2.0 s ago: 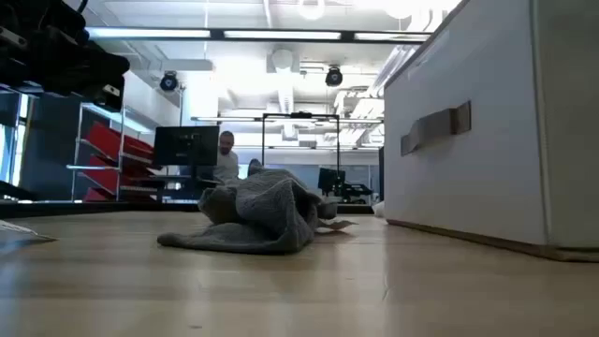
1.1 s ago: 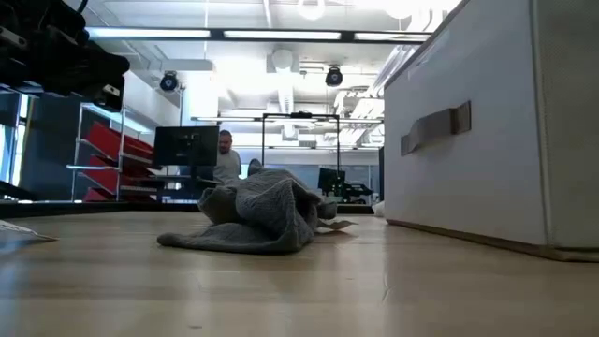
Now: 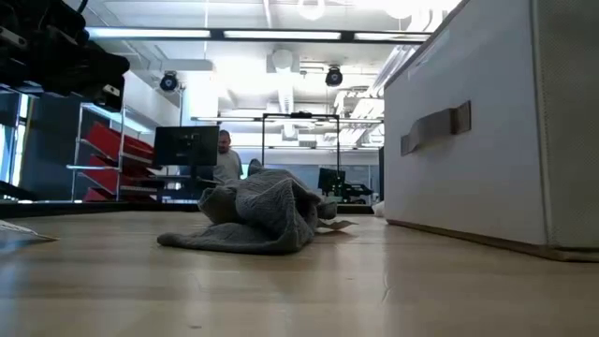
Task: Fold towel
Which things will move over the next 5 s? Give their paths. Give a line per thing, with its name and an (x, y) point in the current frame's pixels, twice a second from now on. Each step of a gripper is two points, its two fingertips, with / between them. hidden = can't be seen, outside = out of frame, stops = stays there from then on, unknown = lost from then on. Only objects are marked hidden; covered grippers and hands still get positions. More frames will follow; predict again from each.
beige fabric storage box: (505, 126) (505, 126) (505, 126) (505, 126) (505, 126) (505, 126) (505, 126) (505, 126) (505, 126) (503, 124) (479, 103)
robot's left gripper: (126, 64)/(126, 64) (139, 49)/(139, 49) outside outside outside outside outside outside (157, 21)/(155, 11) (165, 35)/(164, 27) (160, 38)/(159, 31)
robot's right gripper: (479, 67)/(479, 67) (479, 64)/(479, 64) outside outside outside outside outside (448, 27)/(449, 29) (469, 84)/(463, 89) (467, 149)/(462, 149) (438, 103)/(438, 103)

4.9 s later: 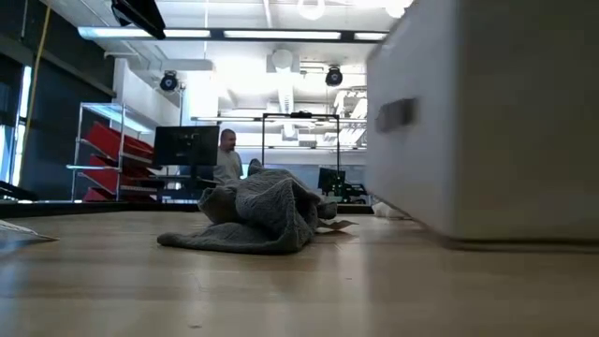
beige fabric storage box: (491, 114) (431, 58) (355, 101) (279, 143) (267, 151) (270, 150) (273, 150) (269, 150) (255, 152) (260, 153) (265, 154)
robot's left gripper: (164, 38)/(163, 31) (153, 39)/(152, 32) (148, 38)/(147, 31) (149, 38)/(148, 31) (151, 39)/(150, 33) (150, 42)/(148, 37) (159, 40)/(158, 34) (158, 41)/(158, 35) stops
robot's right gripper: (452, 125)/(452, 125) (387, 42)/(387, 42) (322, 90)/(322, 90) (300, 113)/(300, 113) (307, 110)/(310, 107) (338, 81)/(344, 83) (328, 128)/(334, 129) (319, 143)/(320, 143) (293, 123)/(293, 123) (293, 123)/(293, 122) (301, 93)/(303, 86)

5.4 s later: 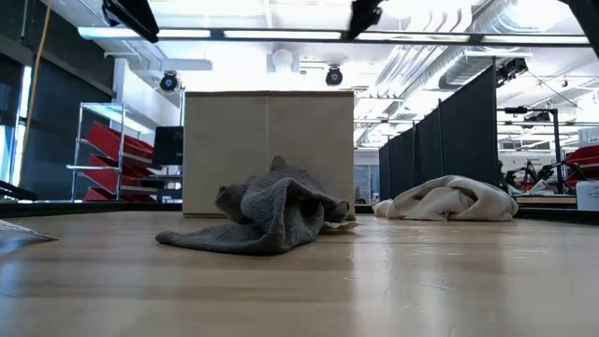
gray towel: (267, 212) (267, 212) (267, 212) (267, 212) (269, 176) (272, 141) (273, 117) (266, 137) (260, 158) (255, 175) (255, 175)
robot's left gripper: (157, 42)/(157, 35) (158, 46)/(159, 39) (131, 17)/(125, 6) (131, 11)/outside (130, 12)/(128, 0) (123, 20)/(121, 10) (137, 6)/outside outside (134, 2)/outside (133, 24)/(128, 13) (101, 14)/outside
robot's right gripper: (344, 52)/(344, 59) (368, 33)/(352, 47) (374, 162)/(362, 156) (340, 210)/(327, 193) (326, 224)/(314, 208) (308, 148)/(308, 148) outside outside (258, 99)/(259, 100) (321, 57)/(324, 64) (322, 79)/(320, 83)

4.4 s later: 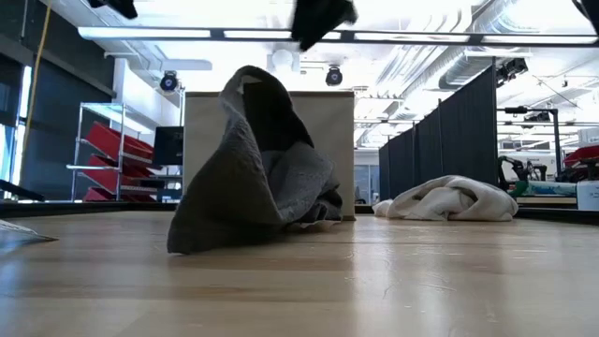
robot's left gripper: (135, 17)/(131, 6) (110, 22)/(100, 8) outside (90, 2)/outside (115, 22)/(106, 9) (150, 58)/(142, 40) (181, 146)/(175, 113) (205, 224)/(217, 214) (189, 54)/(188, 52) (168, 97)/(170, 92) (209, 191)/(237, 166)
robot's right gripper: (294, 65)/(301, 72) (326, 55)/(324, 61) (306, 150)/(306, 145) (309, 167)/(310, 166) (340, 95)/(340, 95) (391, 63)/(391, 63) (438, 15)/(438, 15) (454, 5)/(454, 5) (453, 3)/(453, 3) outside outside

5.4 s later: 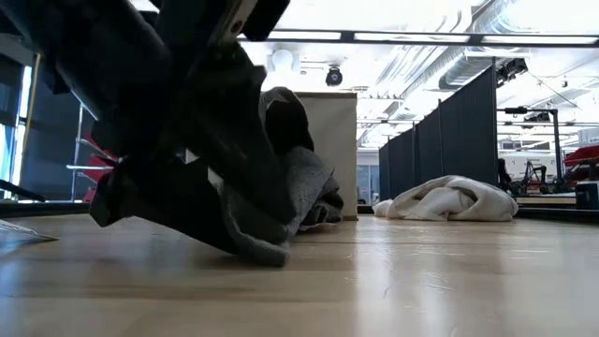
gray towel: (273, 183) (245, 126) (201, 150) (193, 158) (186, 165) (178, 173) (342, 118) (418, 83) (362, 80) (332, 112) (309, 152)
robot's left gripper: (241, 251)/(274, 225) outside outside outside outside outside outside outside outside outside outside
robot's right gripper: outside outside (462, 13)/(462, 13) (396, 167)/(389, 169) (345, 271)/(337, 256) (372, 216)/(371, 216) outside outside outside outside outside

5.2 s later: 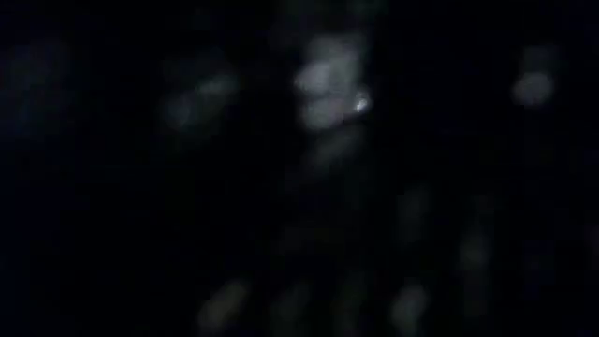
gray towel: (299, 168) (320, 171) (330, 173) (325, 173) (320, 173) (307, 215) (295, 256) (295, 256) (295, 256) (297, 259) (299, 263)
robot's left gripper: outside outside outside (171, 32)/(171, 32) (106, 29)/(106, 29) outside outside (171, 127)/(171, 127) (183, 187)/(183, 187) (137, 216)/(137, 216) (169, 129)/(169, 129)
robot's right gripper: outside outside outside (486, 29)/(486, 30) outside outside outside (463, 137)/(463, 137) (448, 220)/(448, 220) (491, 246)/(491, 246) (471, 144)/(471, 144)

